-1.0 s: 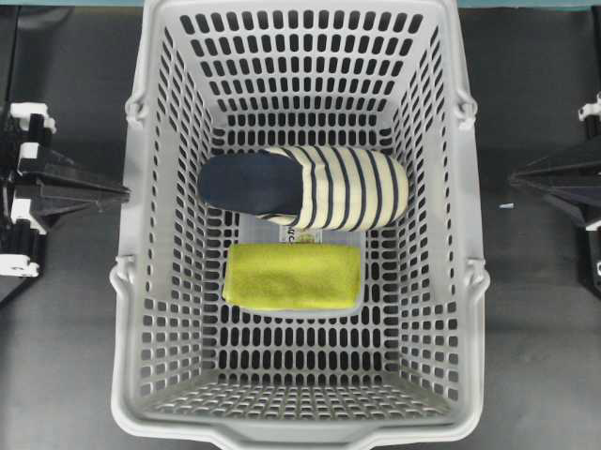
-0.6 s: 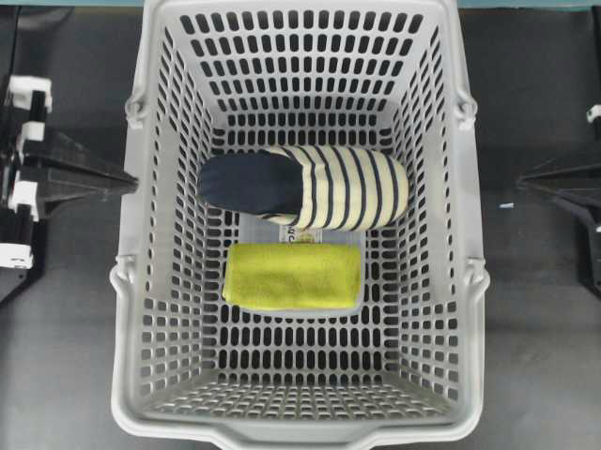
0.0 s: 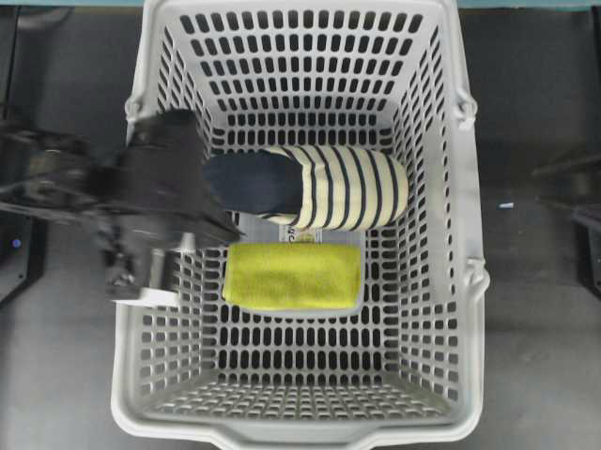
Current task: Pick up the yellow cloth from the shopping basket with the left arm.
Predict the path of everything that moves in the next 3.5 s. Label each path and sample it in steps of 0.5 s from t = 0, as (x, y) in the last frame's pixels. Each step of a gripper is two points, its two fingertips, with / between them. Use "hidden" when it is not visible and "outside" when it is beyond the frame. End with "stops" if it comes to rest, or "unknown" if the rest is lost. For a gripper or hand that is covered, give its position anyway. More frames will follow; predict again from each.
yellow cloth: (292, 276) (292, 276) (292, 278) (292, 276) (292, 268) (290, 255) stops
robot's left gripper: (262, 233)/(260, 240) (320, 220)/(311, 294) (323, 249)/(315, 312) (317, 274)/(314, 294) (327, 256)/(324, 278) (326, 244)/(322, 267) stops
robot's right gripper: (559, 204)/(555, 157) (560, 219)/(553, 143) (559, 221)/(552, 145) (556, 222)/(549, 150) stops

